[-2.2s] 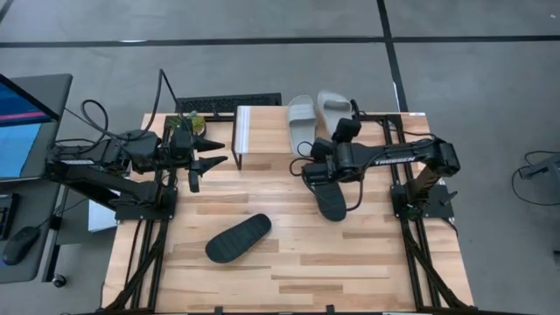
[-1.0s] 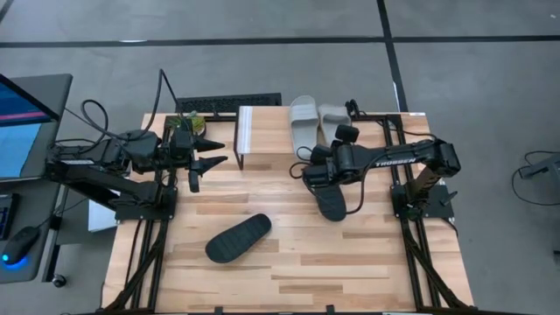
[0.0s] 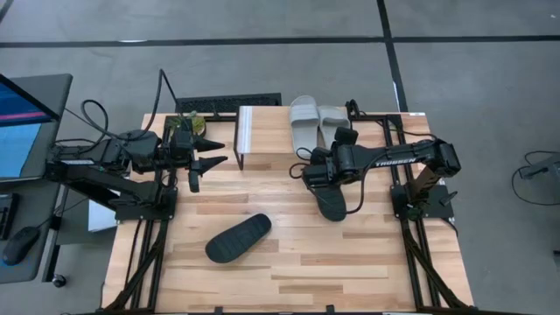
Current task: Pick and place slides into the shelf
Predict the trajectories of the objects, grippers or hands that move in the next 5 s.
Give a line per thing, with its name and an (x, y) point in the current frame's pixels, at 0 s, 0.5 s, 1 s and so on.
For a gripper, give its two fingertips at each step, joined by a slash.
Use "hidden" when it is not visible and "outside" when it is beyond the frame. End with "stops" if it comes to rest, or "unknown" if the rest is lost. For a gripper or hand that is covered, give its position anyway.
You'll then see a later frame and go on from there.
robot's left gripper: (225, 146)/(227, 156) (225, 146)/(227, 156) (225, 146)/(227, 156) (225, 147)/(227, 157) (225, 147)/(227, 157) (225, 147)/(227, 157) (225, 158)/(226, 169) (224, 182)/(225, 191) (226, 206)/(228, 213) (234, 213)/(236, 219) (215, 237)/(217, 243)
robot's right gripper: (334, 154)/(336, 148) (330, 162)/(333, 151) (330, 166)/(333, 152) (327, 161)/(330, 147) (326, 162)/(329, 148) (324, 157)/(329, 142) (343, 137)/(349, 126) (362, 141)/(366, 132) (364, 144)/(368, 136) (364, 145)/(368, 136) (362, 149)/(366, 141)

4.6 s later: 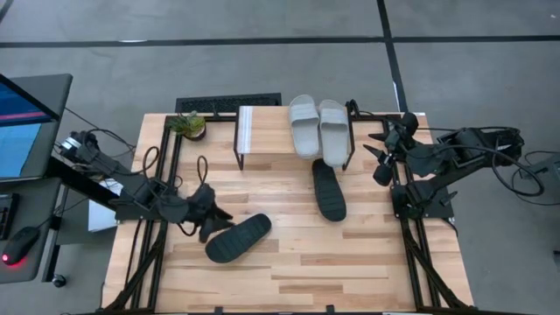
black slide: (238, 239) (238, 239) (238, 239) (238, 239) (238, 239) (238, 239) (238, 239) (238, 239) (238, 240) (237, 242) (246, 256)
robot's left gripper: (233, 220)/(234, 227) (209, 240)/(211, 246) (206, 240)/(208, 246) (207, 240)/(210, 245) (207, 242)/(211, 248) (212, 237)/(215, 242) (209, 238)/(212, 244) (208, 238)/(212, 244) (209, 246)/(213, 252) (216, 256)/(218, 262) (220, 266)/(220, 266)
robot's right gripper: (364, 145)/(368, 136) (362, 151)/(366, 142) (361, 156)/(364, 147) (361, 160)/(363, 150) stops

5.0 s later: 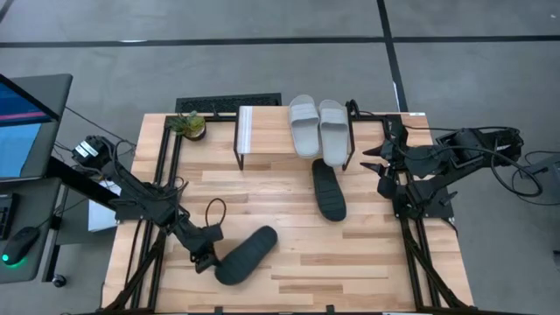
robot's left gripper: (220, 266)/(220, 266) (225, 266)/(225, 266) (218, 257)/(218, 257) (200, 273)/(200, 274) (188, 254)/(187, 254) (204, 255)/(203, 256) (211, 250)/(209, 258) (219, 261)/(214, 269) (221, 275)/(216, 284) (225, 277)/(219, 285) (227, 278)/(221, 286)
robot's right gripper: (360, 163)/(363, 154) (363, 164)/(365, 155) (360, 169)/(362, 160) (361, 169)/(363, 159) (360, 169)/(363, 159) (359, 170)/(364, 159) (360, 170)/(365, 159) (366, 172)/(371, 160) stops

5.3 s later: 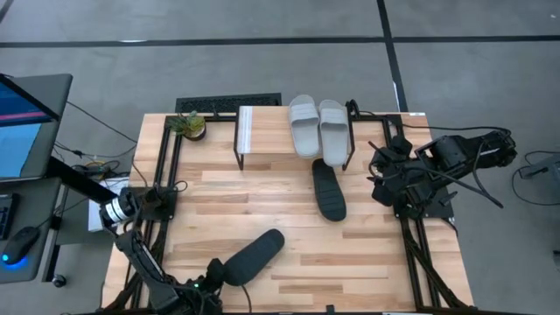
black slide: (252, 258) (254, 257) (254, 256) (254, 256) (254, 256) (254, 256) (257, 254) (261, 250) stops
robot's left gripper: (230, 274)/(225, 282) (233, 272)/(228, 279) (234, 274)/(230, 282) (237, 274)/(234, 283) (245, 287)/(244, 299) (243, 292)/(242, 305) (237, 273)/(237, 284) (229, 237)/(231, 246) (228, 236)/(230, 244) (227, 242)/(228, 250) (226, 245)/(225, 252)
robot's right gripper: (368, 178)/(373, 165) (368, 178)/(373, 165) (368, 178)/(373, 165) (368, 179)/(373, 166) (372, 187)/(376, 174) (374, 192)/(379, 178) stops

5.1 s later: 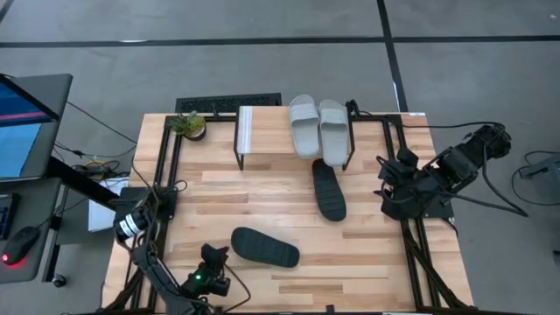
black slide: (264, 248) (264, 248) (265, 247) (262, 243) (261, 240) (276, 237) (286, 230) (287, 227) stops
robot's left gripper: (228, 246)/(227, 253) (232, 246)/(230, 252) (239, 241)/(237, 247) (236, 233)/(236, 234) (231, 233)/(231, 235) (245, 217)/(245, 219) (249, 214)/(248, 217) (249, 213)/(249, 215) (250, 212)/(250, 215) (249, 212)/(249, 214) (249, 216)/(248, 222)
robot's right gripper: (374, 192)/(379, 179) (376, 196)/(380, 182) (375, 195)/(379, 181) (375, 195)/(379, 181) (376, 203)/(379, 189) (358, 217)/(362, 201) (343, 216)/(350, 201) (334, 243)/(335, 224) (322, 250)/(323, 228) (309, 236)/(310, 226) (308, 223)/(309, 219)

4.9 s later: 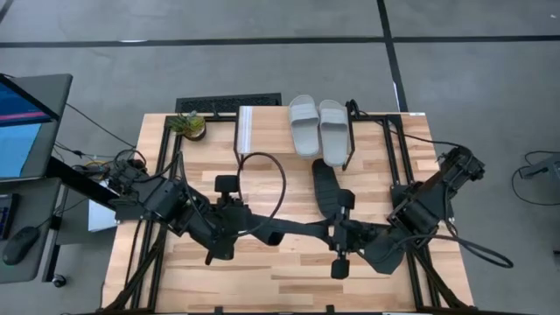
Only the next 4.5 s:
black slide: (287, 230) (297, 213) (313, 166) (309, 139) (289, 142) (271, 146) (270, 144) (269, 140) stops
robot's left gripper: (249, 212)/(249, 217) (248, 217)/(247, 223) (220, 200)/(219, 207) (177, 184)/(175, 191) (153, 164)/(150, 172) (150, 167)/(147, 174) (159, 181)/(156, 188) (160, 184)/(156, 191) stops
robot's right gripper: (306, 228)/(306, 224) (320, 202)/(322, 199) (339, 171)/(341, 168) (333, 155)/(335, 154) (287, 171)/(288, 171) (277, 168)/(278, 169) (274, 164)/(274, 165) (272, 154)/(273, 155) stops

